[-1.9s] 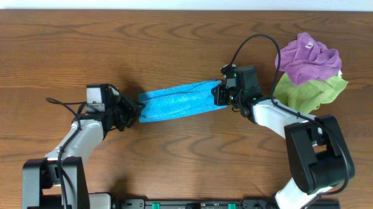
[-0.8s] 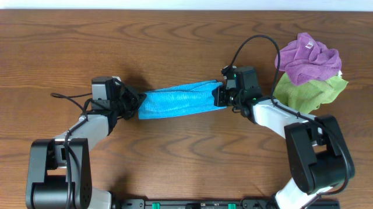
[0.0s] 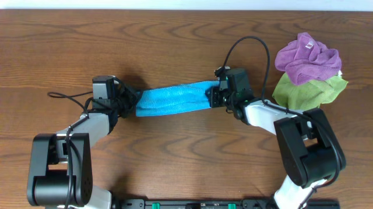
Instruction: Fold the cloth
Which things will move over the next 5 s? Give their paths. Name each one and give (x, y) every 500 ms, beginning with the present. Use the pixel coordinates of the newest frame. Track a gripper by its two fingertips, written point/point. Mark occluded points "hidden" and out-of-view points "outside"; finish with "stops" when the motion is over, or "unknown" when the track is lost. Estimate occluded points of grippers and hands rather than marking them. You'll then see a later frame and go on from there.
blue cloth: (179, 99) (180, 98) (181, 98) (181, 98) (181, 98) (181, 98) (177, 97) (169, 95) (163, 97) (159, 98) (158, 98)
robot's left gripper: (137, 98)/(142, 90) (129, 83)/(136, 72) (154, 85)/(154, 84) (149, 98)/(150, 97) (150, 103)/(151, 103) (150, 103)/(151, 103) (150, 103)/(151, 102) (151, 102)/(151, 101) (151, 101)/(151, 101) (142, 92)/(142, 92) (132, 87)/(133, 87)
robot's right gripper: (205, 92)/(212, 92) (201, 89)/(221, 87) (212, 90)/(234, 91) (211, 93)/(231, 98) (210, 91)/(228, 97) (204, 91)/(215, 95) (205, 89)/(205, 89) (180, 85)/(180, 85) (161, 95)/(161, 95) (160, 95)/(160, 95) (154, 95)/(156, 95)

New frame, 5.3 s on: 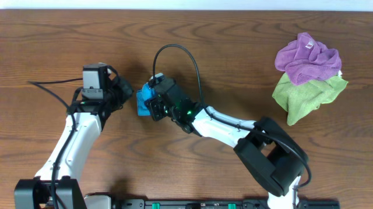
blue cloth: (157, 99) (156, 99) (155, 100) (155, 100) (155, 100) (156, 99) (158, 95) (137, 51) (115, 44) (107, 45) (105, 49)
robot's left gripper: (128, 88)/(128, 87) (112, 86)/(112, 86) (107, 96)/(114, 87) (114, 112)/(126, 93) (130, 121)/(140, 102) (141, 116)/(151, 98) (149, 100)/(149, 100) (130, 54)/(130, 53) (111, 43)/(111, 42) (106, 45)/(106, 44) (104, 61)/(111, 40)
robot's right gripper: (143, 104)/(152, 100) (127, 104)/(135, 99) (128, 100)/(143, 93) (182, 96)/(208, 86) (228, 117)/(256, 111) (233, 128)/(261, 124) stops

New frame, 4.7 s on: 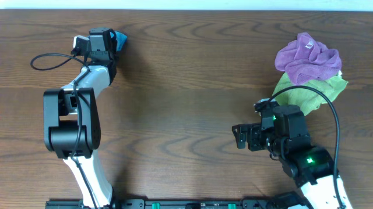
robot's left gripper: (105, 50)/(106, 44) (103, 65)/(112, 44) (96, 74)/(110, 52) (84, 80)/(108, 65) (66, 107)/(96, 91) (68, 130)/(96, 115) (79, 148)/(106, 136) (88, 149)/(116, 143) (92, 151)/(120, 148) stops

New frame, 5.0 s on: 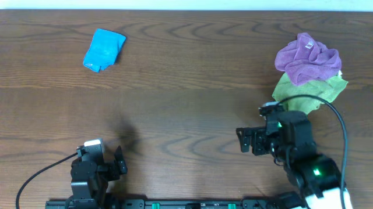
robot's right gripper: (239, 129)/(268, 126) (261, 136)/(291, 139) (262, 142)/(291, 144) (259, 143)/(288, 143) stops

